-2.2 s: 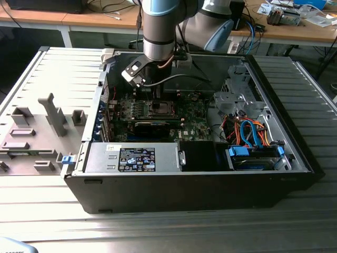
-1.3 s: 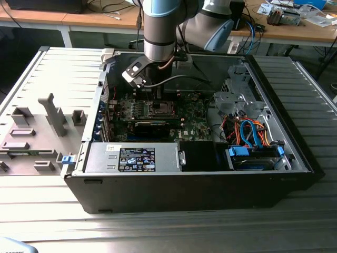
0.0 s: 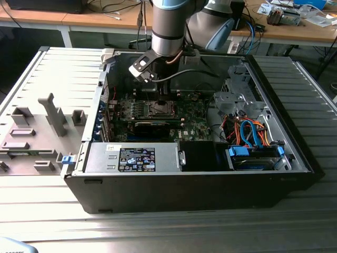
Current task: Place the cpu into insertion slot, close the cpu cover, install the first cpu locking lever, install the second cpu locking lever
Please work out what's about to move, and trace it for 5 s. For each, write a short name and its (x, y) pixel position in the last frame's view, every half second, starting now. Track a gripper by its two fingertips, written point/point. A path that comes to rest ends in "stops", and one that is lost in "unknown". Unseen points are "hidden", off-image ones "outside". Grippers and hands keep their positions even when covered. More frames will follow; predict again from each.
gripper: (162, 105)/(162, 105) (162, 103)/(162, 103) (162, 101)/(162, 101) (163, 99)/(163, 99) stops

